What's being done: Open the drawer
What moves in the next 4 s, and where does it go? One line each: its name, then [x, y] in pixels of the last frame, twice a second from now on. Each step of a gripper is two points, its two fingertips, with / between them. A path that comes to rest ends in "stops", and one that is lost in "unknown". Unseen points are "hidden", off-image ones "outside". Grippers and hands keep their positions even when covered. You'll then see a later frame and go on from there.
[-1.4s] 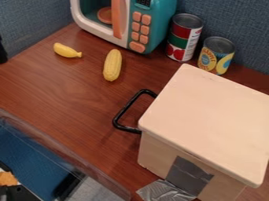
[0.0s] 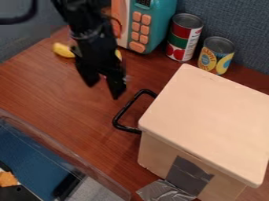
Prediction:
wooden drawer with red front and black handle: [196, 134] [196, 134] [192, 132] [181, 127] [170, 123] [154, 117] [144, 114] [141, 113] [138, 112]
green toy broccoli: hidden hidden hidden hidden [163, 97] [148, 92] [138, 89] [135, 89] [132, 88]
black robot gripper: [91, 86]/[116, 99] [105, 101]/[132, 113] [111, 110]/[134, 119] [102, 110]/[118, 114] [93, 111]/[102, 110] [77, 106]/[86, 106] [66, 105]/[75, 105] [64, 107]/[72, 108] [61, 110]/[70, 111]

